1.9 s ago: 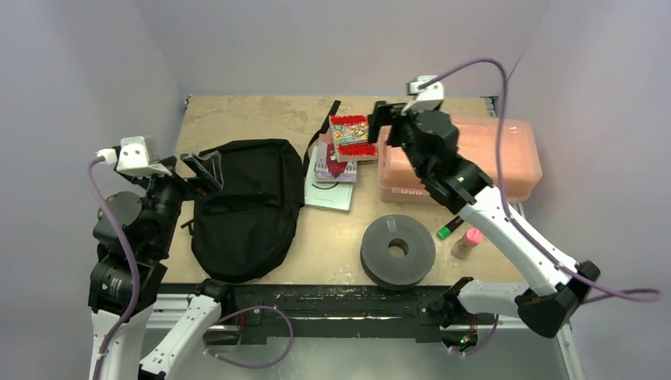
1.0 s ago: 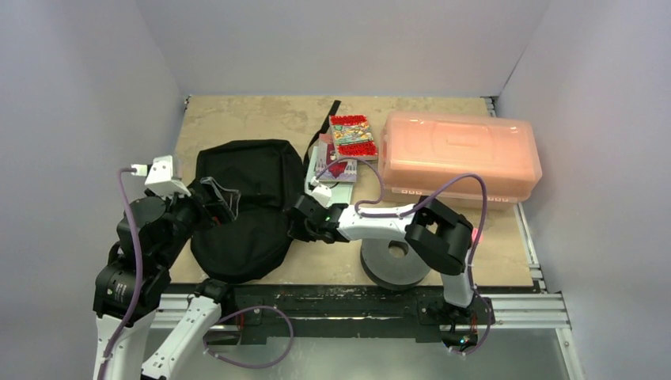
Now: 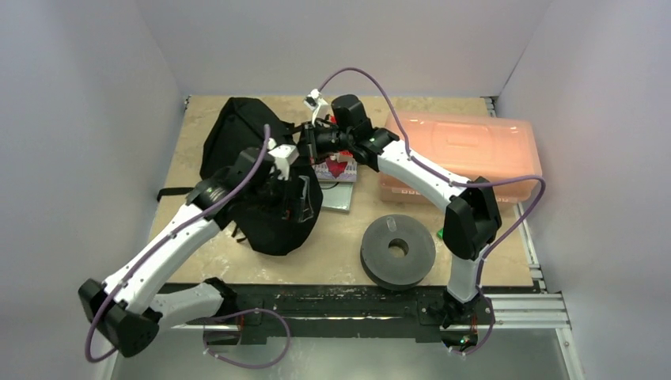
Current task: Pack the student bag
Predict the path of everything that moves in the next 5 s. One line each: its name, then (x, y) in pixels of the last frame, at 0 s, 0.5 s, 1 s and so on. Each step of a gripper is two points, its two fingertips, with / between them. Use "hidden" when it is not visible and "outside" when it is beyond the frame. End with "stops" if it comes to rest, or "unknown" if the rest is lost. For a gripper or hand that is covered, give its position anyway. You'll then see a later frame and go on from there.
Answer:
black backpack: (261, 175) (261, 174) (256, 173) (240, 182) (234, 189) (241, 188) (249, 187) (257, 187) (264, 188) (270, 191) (267, 193)
robot's left gripper: (284, 206)/(312, 213) (294, 207)/(304, 209) (285, 191)/(286, 190) (259, 155)/(260, 154) (245, 153)/(249, 149) (238, 192)/(269, 187) (291, 207)/(297, 210) (270, 198)/(291, 204) (289, 204)/(290, 204) (289, 207)/(290, 208) (277, 200)/(278, 200)
robot's right gripper: (287, 163)/(287, 163) (287, 163)/(287, 163) (316, 161)/(333, 155) (294, 219)/(311, 198) (276, 189)/(277, 188) (292, 168)/(294, 167) (286, 164)/(287, 164) (286, 165)/(288, 165) (285, 172)/(303, 167) (310, 207)/(325, 194) (302, 206)/(320, 193)

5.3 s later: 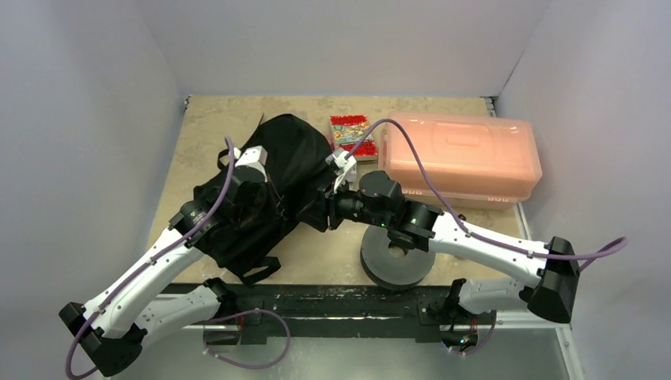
black backpack: (265, 194) (267, 197) (269, 197) (270, 197) (270, 202) (269, 212) stops
robot's left gripper: (283, 204)/(284, 204) (289, 205)/(290, 205) (291, 204)/(292, 204) (292, 203)/(293, 203) (294, 206)/(296, 206) (296, 213)/(297, 213) (297, 214)/(298, 214) (299, 216)/(300, 216) (302, 216)/(303, 216) (302, 215)/(303, 215) (292, 216)/(293, 217)
robot's right gripper: (298, 214)/(305, 207) (287, 217)/(295, 212) (293, 209)/(299, 205) (307, 201)/(307, 200) (319, 184)/(320, 183) (311, 186)/(317, 182) (314, 185)/(323, 170) (313, 196)/(318, 188) (305, 204)/(307, 201) (317, 187)/(317, 187) (344, 139)/(344, 139)

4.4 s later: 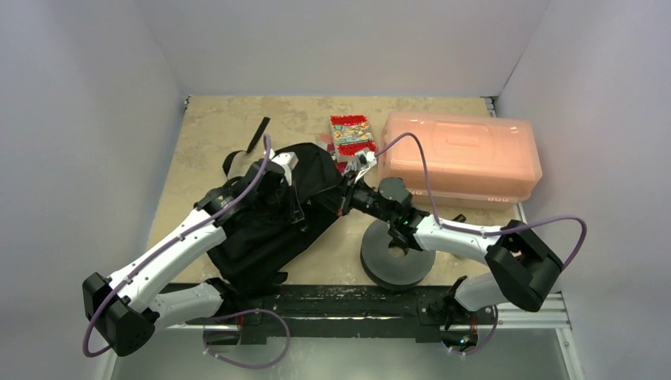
black backpack: (270, 214) (269, 216) (267, 217) (266, 218) (266, 218) (266, 218) (267, 218) (268, 216) (264, 213) (253, 208) (259, 215)
robot's left gripper: (302, 215)/(304, 216) (294, 218)/(295, 218) (292, 214)/(293, 214) (296, 214)/(297, 215) (296, 215)/(297, 215) (296, 215)/(297, 215) (296, 214)/(297, 214) (300, 212)/(301, 212) (283, 207)/(284, 207) (271, 199)/(273, 200) (286, 209)/(287, 209)
robot's right gripper: (314, 194)/(314, 194) (347, 137)/(347, 137) (320, 187)/(328, 184) (316, 207)/(323, 208) (309, 207)/(315, 208) (299, 211)/(306, 212) (301, 210)/(310, 211) (299, 196)/(307, 198) (326, 188)/(326, 188) (315, 192)/(324, 189) (299, 201)/(309, 198)

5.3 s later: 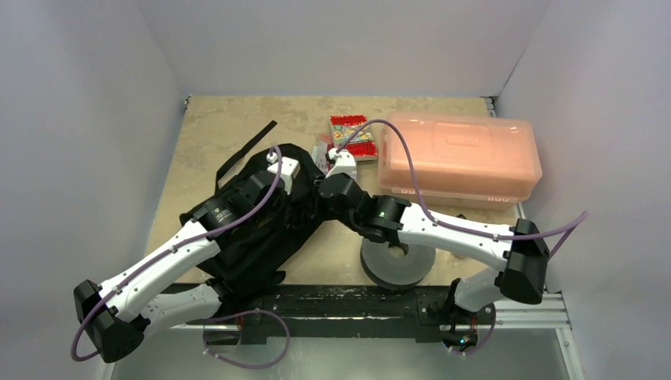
black backpack: (258, 217) (259, 220) (258, 220) (255, 216) (259, 202) (263, 189) (263, 188) (258, 190) (250, 196) (249, 201) (258, 200)
robot's left gripper: (289, 211)/(290, 211) (293, 215)/(295, 216) (294, 215)/(295, 216) (278, 206)/(279, 207) (276, 176)/(277, 177) (249, 209)/(274, 212) (264, 237)/(280, 208) (279, 220)/(279, 219) (261, 215)/(263, 214) (253, 214)/(254, 214) (271, 217)/(287, 213)
robot's right gripper: (303, 202)/(310, 202) (300, 207)/(311, 206) (306, 202)/(308, 202) (306, 201)/(306, 201) (301, 201)/(301, 201) (298, 214)/(298, 214) (297, 222)/(297, 222) (306, 230)/(306, 230) (320, 215)/(320, 215) (329, 193)/(329, 193) (319, 205)/(319, 205)

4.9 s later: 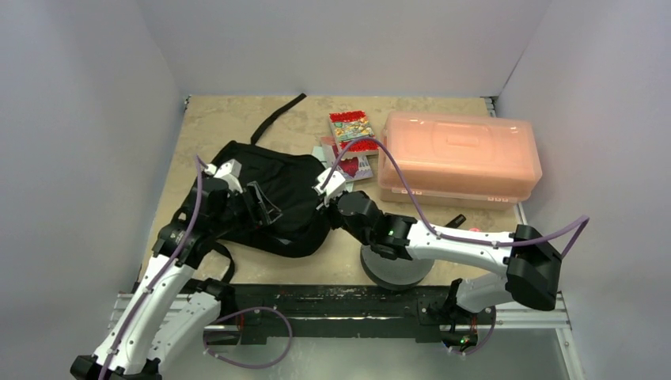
black backpack: (258, 199) (259, 206) (262, 200) (263, 196) (263, 194) (263, 195) (262, 197) (266, 196) (272, 194) stops
robot's left gripper: (263, 218)/(281, 212) (255, 210)/(285, 206) (256, 255)/(274, 236) (220, 208)/(248, 193) (275, 240)/(291, 235) (287, 238)/(295, 237) (296, 239)/(309, 239) (303, 243)/(307, 243) (281, 236)/(282, 236) (285, 223)/(306, 226) (314, 224)/(320, 225)
robot's right gripper: (320, 202)/(320, 202) (318, 211)/(318, 211) (320, 218)/(320, 218) (306, 237)/(306, 237) (296, 237)/(296, 237) (304, 231)/(304, 231) (310, 228)/(310, 228) (317, 225)/(317, 225) (346, 186)/(346, 186) (335, 177)/(335, 177) (337, 185)/(337, 185)

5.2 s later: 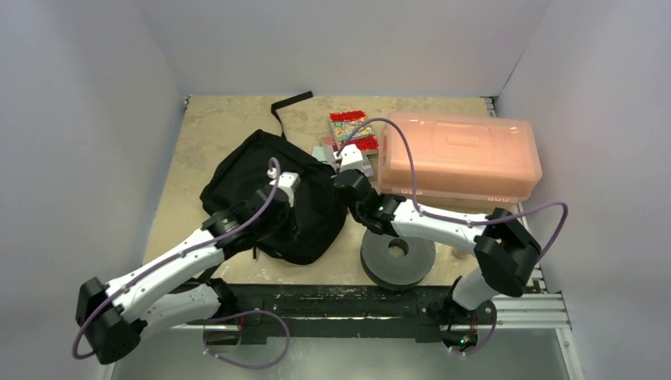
black backpack: (275, 196) (273, 194) (270, 196) (258, 196) stops
red illustrated book: (353, 133) (353, 133) (353, 133) (353, 133) (353, 133) (353, 133) (353, 133) (354, 134) (352, 133) (329, 135) (309, 175)
robot's left gripper: (298, 228)/(299, 228) (306, 223)/(327, 228) (316, 225)/(318, 225) (291, 235)/(293, 235) (287, 238)/(302, 240) (275, 216)/(297, 217) (273, 229)/(296, 230) (275, 231)/(297, 234) (277, 233)/(300, 234) (271, 221)/(295, 214) (257, 218)/(277, 203)
robot's right gripper: (346, 182)/(346, 182) (339, 174)/(339, 174) (338, 177)/(338, 177) (319, 163)/(319, 163) (327, 173)/(345, 164) (329, 168)/(354, 159) (325, 125)/(348, 115) (327, 127)/(347, 114) (336, 123)/(337, 122) (335, 106)/(335, 105) (300, 158)/(300, 157)

